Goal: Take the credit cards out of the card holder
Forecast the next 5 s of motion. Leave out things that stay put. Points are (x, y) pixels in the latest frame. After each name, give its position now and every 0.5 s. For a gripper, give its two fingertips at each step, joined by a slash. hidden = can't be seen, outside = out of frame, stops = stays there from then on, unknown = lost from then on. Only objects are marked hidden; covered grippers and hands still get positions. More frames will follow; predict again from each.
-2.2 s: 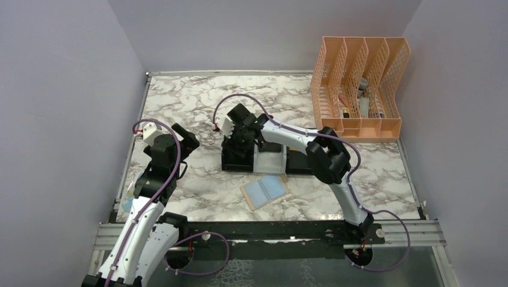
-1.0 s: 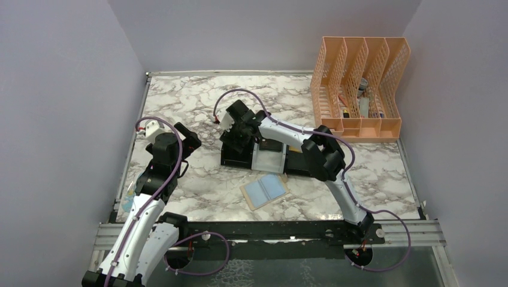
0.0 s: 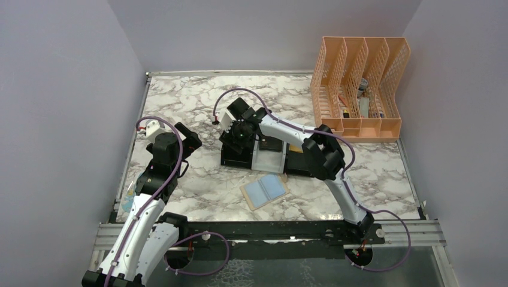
robot's right gripper: (231, 155)/(236, 145) (236, 151)/(247, 133) (234, 151)/(245, 135) (236, 147)/(244, 136) (236, 148)/(244, 136) (237, 148)/(244, 137) (235, 147)/(241, 138) (232, 152)/(236, 145) (232, 152)/(235, 147) (232, 152)/(235, 147) (231, 153)/(237, 143)

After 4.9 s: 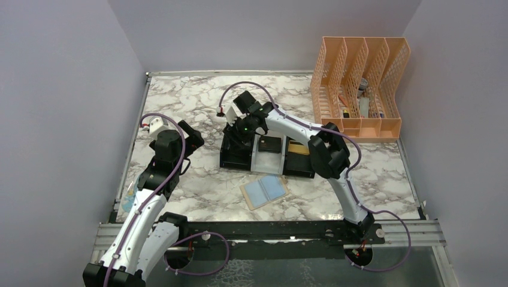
robot's right gripper: (231, 151)/(236, 144) (233, 158)/(241, 144) (233, 153)/(240, 141) (233, 151)/(236, 146) (231, 154)/(240, 141) (233, 154)/(241, 140) (230, 158)/(236, 146) (235, 152)/(244, 137) (236, 153)/(242, 143) stops

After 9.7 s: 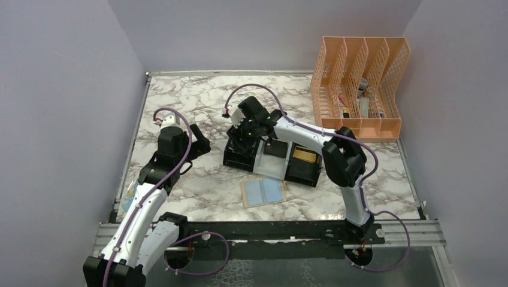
black and white three-compartment tray: (273, 159) (273, 159) (273, 159) (273, 159) (273, 157) (273, 155) (273, 155) (273, 154) (274, 152) stops
robot's left gripper: (187, 149)/(208, 140) (207, 158)/(223, 150) (212, 156)/(226, 147) (208, 151)/(223, 143) (208, 152)/(222, 144) (207, 152)/(222, 144) (207, 151)/(222, 143) (207, 151)/(222, 143) (207, 151)/(222, 143) (207, 151)/(222, 143) (225, 168)/(239, 164)
robot's right gripper: (235, 151)/(241, 142) (236, 153)/(242, 145) (236, 152)/(241, 143) (247, 154)/(251, 144) (266, 158)/(271, 148) (267, 159)/(271, 149) (269, 156)/(273, 145) (271, 151)/(274, 141) (273, 150)/(277, 135) (269, 142)/(276, 127) (268, 161)/(274, 158)

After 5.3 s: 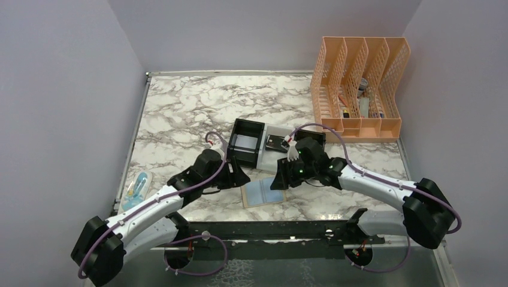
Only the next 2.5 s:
robot's left gripper: (238, 181)/(250, 179) (244, 189)/(256, 187) (251, 186)/(257, 185) (230, 171)/(250, 171) (191, 135)/(215, 129) (171, 123)/(198, 114)
robot's right gripper: (272, 187)/(278, 185) (272, 193)/(279, 192) (267, 193)/(273, 192) (271, 157)/(291, 152) (314, 111)/(339, 113) (317, 107)/(343, 106)

